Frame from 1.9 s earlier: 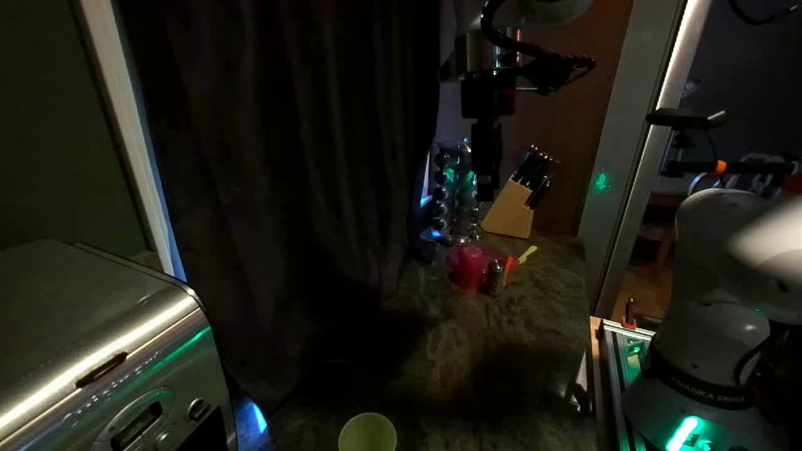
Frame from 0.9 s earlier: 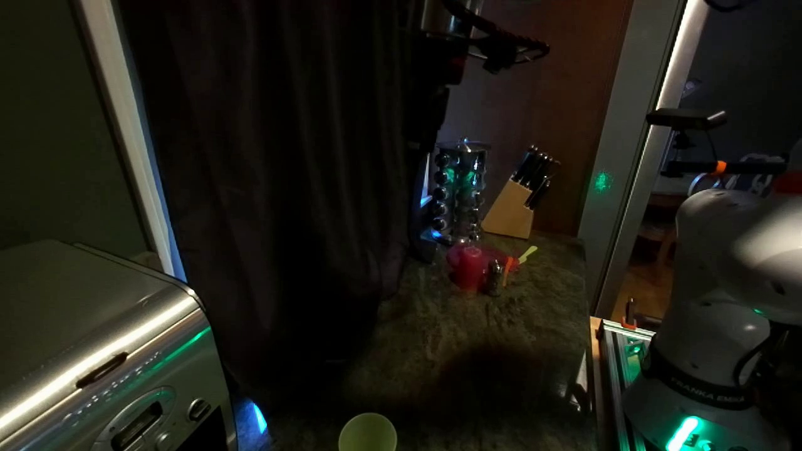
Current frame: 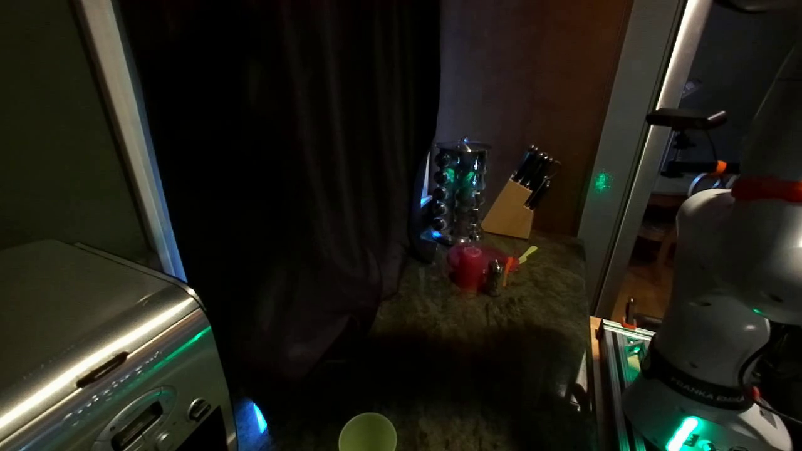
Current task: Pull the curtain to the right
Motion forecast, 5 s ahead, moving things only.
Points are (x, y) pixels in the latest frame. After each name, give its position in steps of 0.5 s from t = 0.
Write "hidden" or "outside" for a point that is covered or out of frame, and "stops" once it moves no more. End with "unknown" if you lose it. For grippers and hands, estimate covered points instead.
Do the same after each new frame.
dark curtain: (286, 169) (287, 169) (288, 169) (290, 169) (295, 169) (305, 169) (320, 165) (309, 163) stops

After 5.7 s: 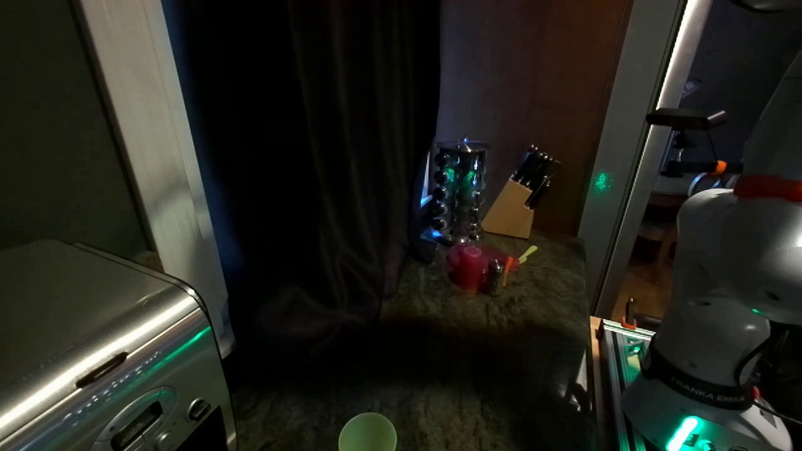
dark curtain: (308, 163) (308, 163) (308, 163) (327, 167) (374, 158) (405, 146) (409, 143) (409, 142) (413, 139) (421, 134) (427, 132)

